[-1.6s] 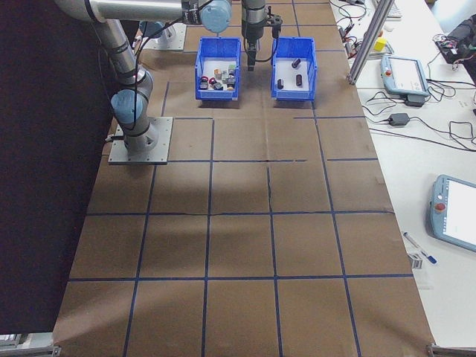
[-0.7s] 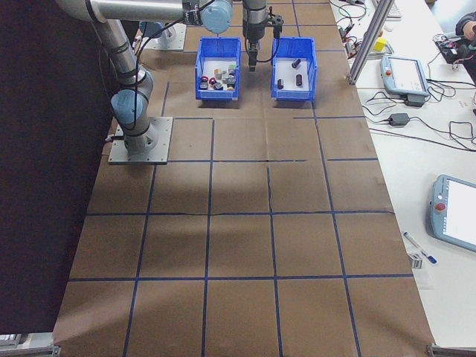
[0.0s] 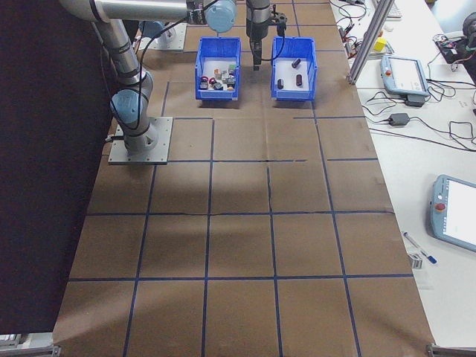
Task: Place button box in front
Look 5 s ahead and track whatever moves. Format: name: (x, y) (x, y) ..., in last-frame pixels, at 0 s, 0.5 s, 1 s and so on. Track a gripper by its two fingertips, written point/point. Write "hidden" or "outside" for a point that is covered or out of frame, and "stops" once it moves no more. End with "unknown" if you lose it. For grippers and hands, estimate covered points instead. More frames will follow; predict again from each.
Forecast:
blue bin of colorful buttons: (219, 68) (219, 68) (219, 68) (219, 68) (219, 68) (219, 68) (218, 68) (216, 67) (215, 66) (230, 56) (249, 44)
blue bin of dark cylinders: (294, 68) (294, 68) (294, 68) (294, 68) (294, 68) (294, 68) (295, 68) (298, 67) (301, 66) (311, 78) (322, 93)
robot's left gripper: outside/(218, 3) (208, 3)/(212, 11) (190, 11)/(203, 18) (183, 25)/(200, 29) (186, 41)/(203, 43) (187, 50)/(204, 51) (188, 57)/(201, 59) (197, 62)/(197, 62) (197, 60)/(197, 60) (206, 50)/(206, 50) (229, 39)/(229, 39)
robot's right gripper: (255, 55)/(256, 70) (267, 57)/(276, 71) (277, 54)/(293, 64) (278, 45)/(297, 50) (270, 43)/(289, 44) (266, 50)/(284, 51) (268, 58)/(280, 60) (273, 62)/(276, 62) (280, 57)/(281, 58) (293, 61)/(294, 61) (297, 81)/(299, 82)

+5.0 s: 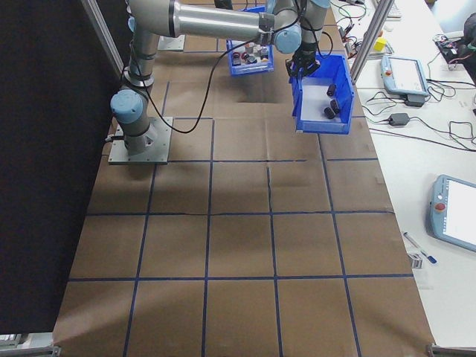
blue bin of colorful buttons: (251, 43) (273, 51) (295, 59) (297, 64) (295, 68) (293, 71) stops
blue bin of dark cylinders: (323, 94) (308, 106) (293, 118) (287, 122) (283, 123) (276, 124) (264, 122) (252, 115) (240, 109) (235, 96) (234, 83)
robot's left gripper: (231, 38)/(231, 38) (258, 44)/(258, 44) (275, 56)/(275, 56) (277, 63)/(278, 63) (275, 65)/(276, 65) (265, 61)/(283, 61) (265, 52)/(283, 52) (257, 29)/(275, 31) outside/(250, 1) outside outside
robot's right gripper: (296, 83)/(298, 83) (283, 99)/(285, 99) (266, 107)/(268, 108) (258, 112)/(260, 112) (256, 113)/(258, 113) (250, 113)/(253, 114) (239, 112)/(241, 112) (226, 109)/(228, 109) (216, 103)/(218, 103) (214, 87)/(217, 87) (214, 72)/(216, 72)

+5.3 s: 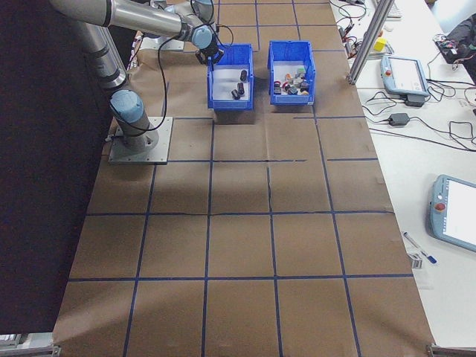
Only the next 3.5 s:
robot's right gripper: (211, 71)/(213, 71) (202, 69)/(220, 69) (203, 64)/(222, 64) (214, 57)/(233, 60) (238, 65)/(256, 72) (251, 62)/(260, 75) (253, 58)/(252, 74) (253, 60)/(251, 75)

